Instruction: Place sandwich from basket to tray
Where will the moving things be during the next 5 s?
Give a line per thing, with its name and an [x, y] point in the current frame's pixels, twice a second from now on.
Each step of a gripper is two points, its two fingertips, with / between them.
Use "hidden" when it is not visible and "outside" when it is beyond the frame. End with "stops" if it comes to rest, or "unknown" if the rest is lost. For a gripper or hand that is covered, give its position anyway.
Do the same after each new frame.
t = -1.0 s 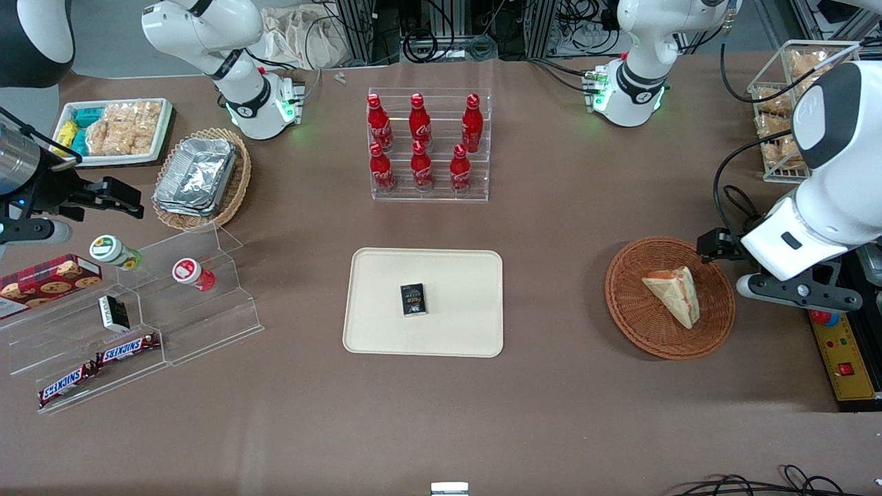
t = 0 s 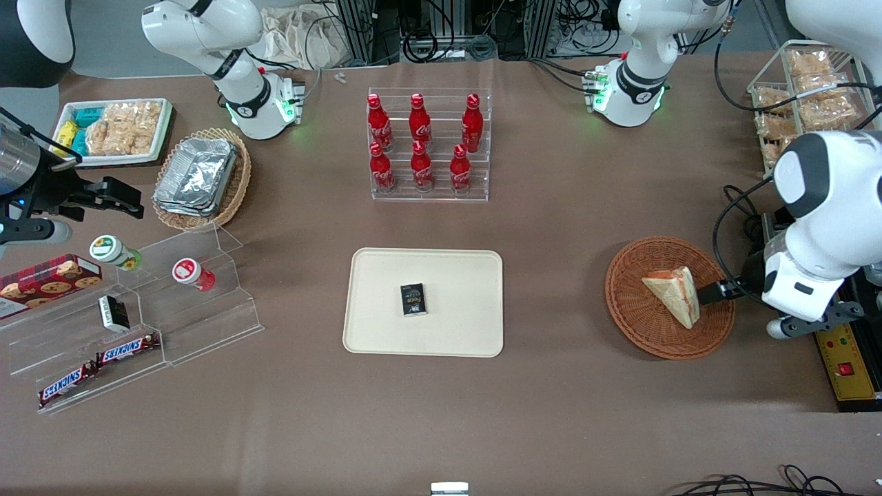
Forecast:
gripper: [704, 308]/[747, 295] [699, 318]/[730, 293] [695, 326]/[720, 297] [686, 331]/[705, 299] [684, 314]/[703, 283] [678, 307]/[698, 277] [666, 305]/[675, 288] [678, 306]/[684, 296] [686, 285]/[694, 279] [551, 275]/[561, 274] [484, 299]/[492, 299]

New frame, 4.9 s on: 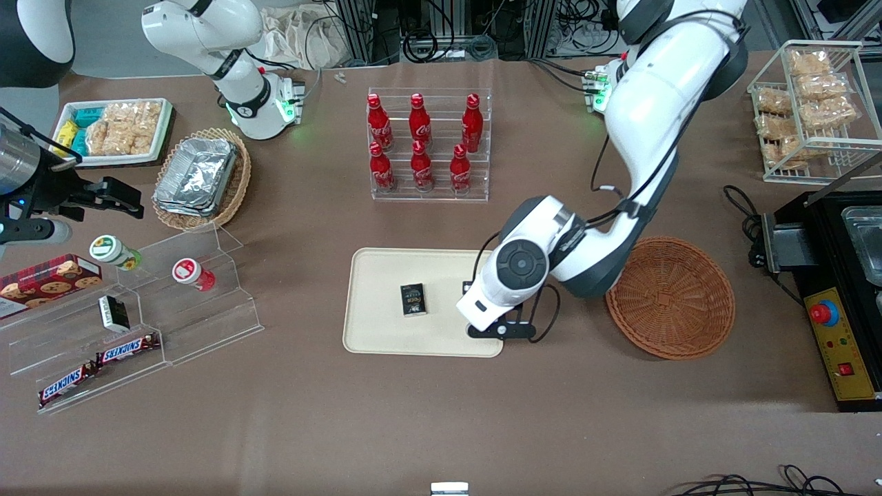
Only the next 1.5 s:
gripper: [486, 297]/[495, 297] [468, 299]/[476, 298] [460, 310]/[492, 307] [574, 331]/[620, 317]

